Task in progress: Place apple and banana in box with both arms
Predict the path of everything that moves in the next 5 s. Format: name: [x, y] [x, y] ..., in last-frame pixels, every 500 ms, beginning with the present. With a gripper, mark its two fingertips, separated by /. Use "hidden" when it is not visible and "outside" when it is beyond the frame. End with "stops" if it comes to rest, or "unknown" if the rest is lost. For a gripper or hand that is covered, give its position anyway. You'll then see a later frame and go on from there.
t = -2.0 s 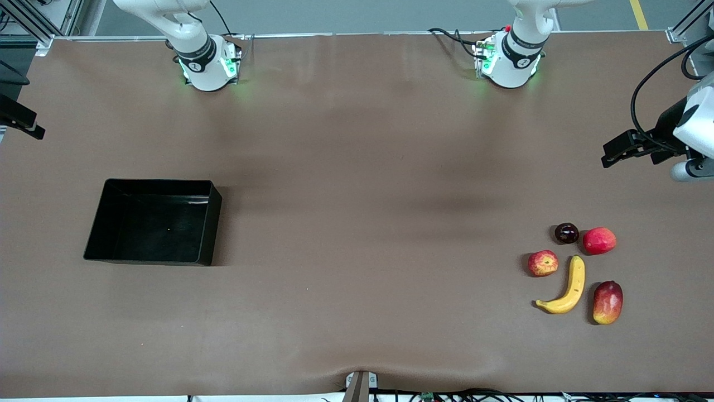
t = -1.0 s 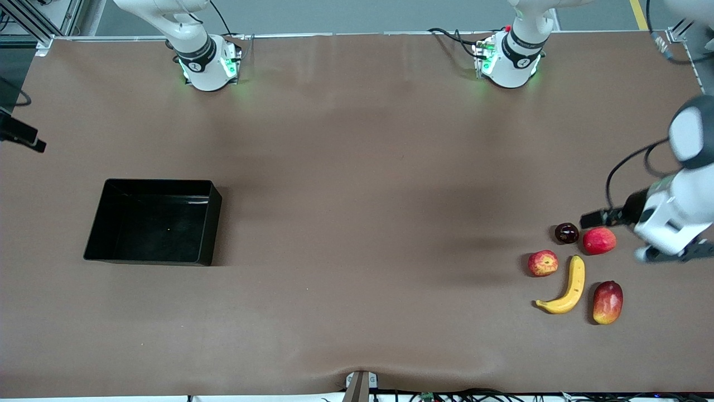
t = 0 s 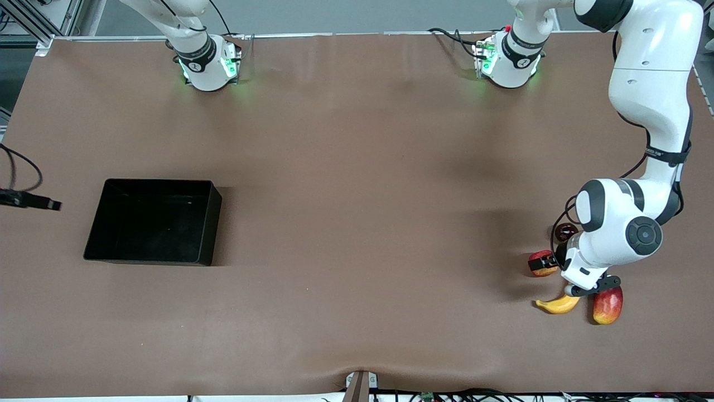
black box: [153, 222] [153, 222] [153, 222] [151, 222] [155, 219] [186, 217] [252, 219] [309, 219] [338, 220] [367, 221] [379, 221]
red-yellow apple: [542, 264] [549, 256] [556, 248] [555, 239] [546, 230] [546, 224] [546, 223] [532, 219] [491, 218] [450, 216] [418, 212]
robot's left gripper: [532, 266]/[560, 259] [537, 266]/[558, 261] [554, 256]/[578, 251] [542, 239]/[567, 234] [532, 229]/[558, 225] [532, 224]/[559, 220] [534, 222]/[560, 217] [533, 221]/[559, 214] [528, 219]/[553, 212] [466, 217]/[489, 207] [408, 215]/[430, 206]
robot's right gripper: [27, 202]/[57, 206] [66, 223]/[92, 227] [87, 221]/[107, 221] [103, 217]/[105, 217] [99, 215]/[100, 215] [127, 217]/[129, 216] [196, 216]/[198, 216] [266, 214]/[267, 214] [312, 209]/[314, 209] [326, 209]/[333, 209] [282, 212]/[313, 215]

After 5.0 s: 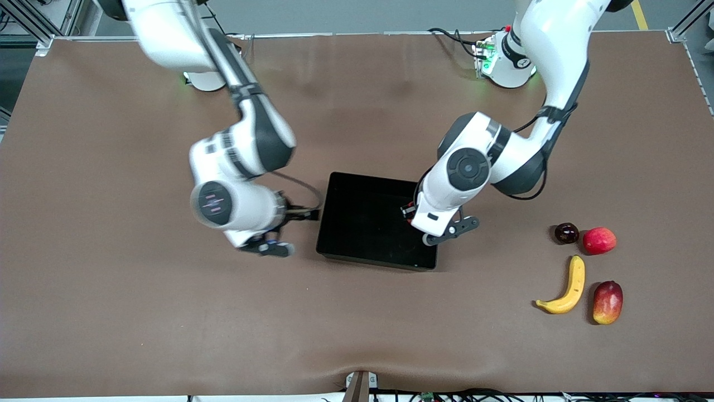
yellow banana: [568, 289] [568, 289] [568, 289] [568, 289] [568, 289] [568, 289] [568, 289] [564, 288] [549, 291] [499, 277] [443, 260]
robot's left gripper: [408, 215]/[430, 206] [402, 211]/[423, 205] [399, 213]/[420, 207] [401, 227]/[432, 217] [479, 253]/[514, 247] [532, 262]/[567, 260] [555, 279]/[589, 283] [558, 279]/[578, 283] [552, 284]/[564, 287] [498, 275]/[510, 278] [449, 252]/[462, 253]
robot's right gripper: [283, 211]/[313, 215] [197, 230]/[232, 236] [81, 221]/[118, 225] [4, 165]/[46, 166] [11, 135]/[60, 134] [5, 143]/[52, 142] stops

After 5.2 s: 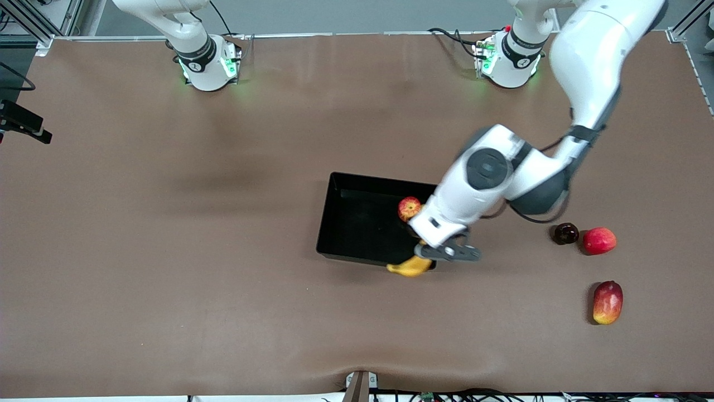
yellow banana: [419, 252] [378, 233] [356, 227] [347, 227] [352, 228] [361, 228] stops
robot's left gripper: [417, 238]/[431, 239] [378, 220]/[391, 220] [356, 216]/[368, 216] [342, 215]/[354, 214] [353, 219]/[365, 217] [359, 218]/[370, 215] [364, 218]/[375, 216] [358, 224]/[380, 219] [404, 249]/[437, 235] [501, 253]/[540, 237] [593, 219]/[643, 212]

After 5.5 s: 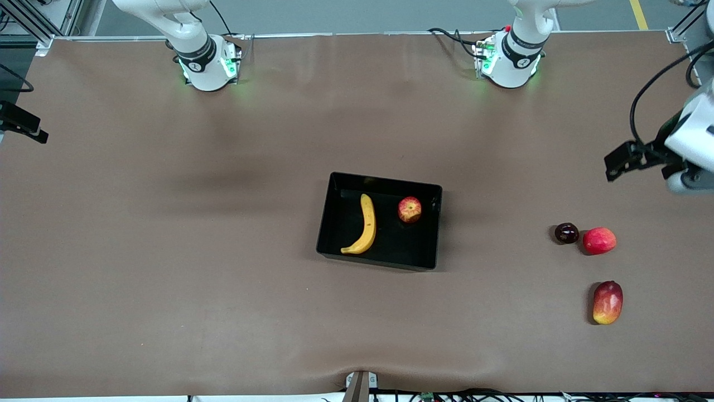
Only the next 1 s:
robot's left gripper: [609, 179]/[660, 176] [599, 139]/[649, 138] [596, 131]/[646, 131]

